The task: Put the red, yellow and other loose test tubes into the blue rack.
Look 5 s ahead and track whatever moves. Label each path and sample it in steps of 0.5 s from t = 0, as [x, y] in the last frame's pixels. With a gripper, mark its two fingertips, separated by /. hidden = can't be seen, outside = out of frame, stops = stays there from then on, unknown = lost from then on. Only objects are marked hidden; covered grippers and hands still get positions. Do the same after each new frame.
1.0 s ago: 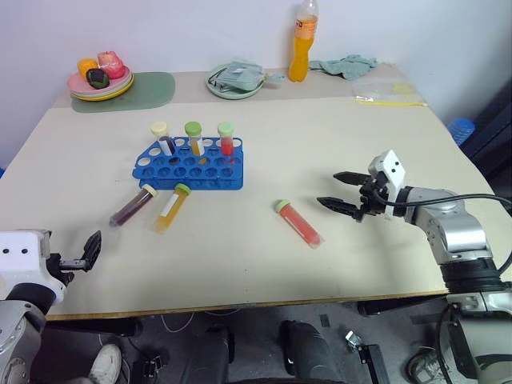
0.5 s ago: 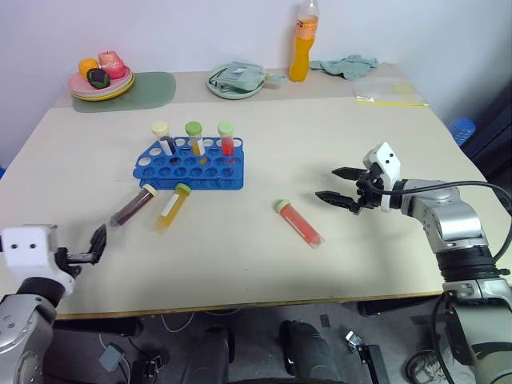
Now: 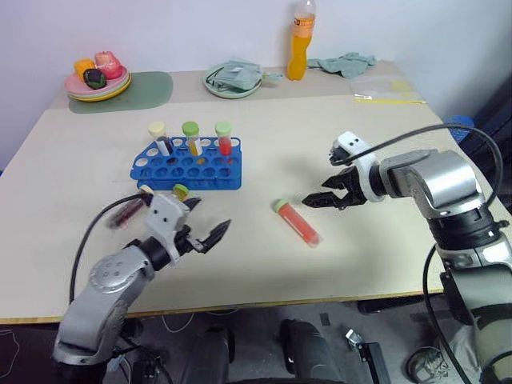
red test tube with light green cap: [298, 223] [299, 222] [290, 215] [215, 138] [212, 149] [214, 151] [218, 162] [213, 163] [215, 162] [217, 161] [226, 161]
yellow test tube with green cap: [170, 208] [172, 206] [170, 207] [167, 208] [165, 208] [165, 208] [165, 208] [161, 209] [161, 209] [155, 197] [170, 137]
dark brown test tube with cream cap: [130, 206] [133, 204] [130, 205] [128, 206] [126, 206] [126, 206] [126, 206] [120, 209] [123, 208] [125, 207] [134, 203]
left gripper: [202, 198]/[231, 219] [218, 226]/[245, 251] [210, 220]/[238, 244] [163, 211]/[196, 226] [157, 207]/[190, 221] [162, 197]/[198, 210] [144, 190]/[184, 200] [152, 194]/[168, 207] [160, 196]/[179, 211] [151, 190]/[165, 196] [160, 134]/[178, 133]
right gripper: [302, 202]/[321, 185] [282, 217]/[298, 204] [275, 213]/[290, 201] [204, 129]/[222, 122] [200, 142]/[216, 135] [202, 143]/[218, 137] [191, 146]/[220, 122] [222, 179]/[242, 146] [217, 197]/[236, 163] [222, 201]/[242, 168] [227, 203]/[247, 173]

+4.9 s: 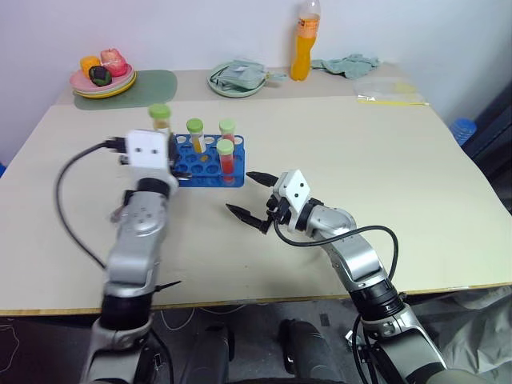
red test tube with light green cap: [226, 161] [226, 161] [224, 161] [222, 161] [217, 162] [215, 162] [223, 161] stops
yellow test tube with green cap: [165, 135] [192, 145] [190, 152] [189, 159] [185, 162] [182, 162] [191, 160] stops
dark brown test tube with cream cap: [134, 203] [133, 203] [131, 204] [129, 204] [124, 206] [119, 209] [100, 151] [126, 139] [153, 143] [162, 142] [158, 148]
left gripper: [155, 133]/[173, 132] [182, 140]/[199, 139] [130, 141]/[162, 140] [78, 143]/[125, 141] [68, 180]/[108, 188] [107, 198]/[125, 208] [91, 145]/[113, 150] [116, 132]/[134, 131] [143, 136]/[160, 135] [153, 133]/[170, 132] [148, 138]/[166, 138]
right gripper: [226, 204]/[246, 174] [231, 200]/[253, 171] [228, 200]/[250, 171] [225, 199]/[247, 171] [224, 201]/[246, 172] [223, 202]/[244, 173] [219, 210]/[240, 180] [214, 216]/[232, 184] stops

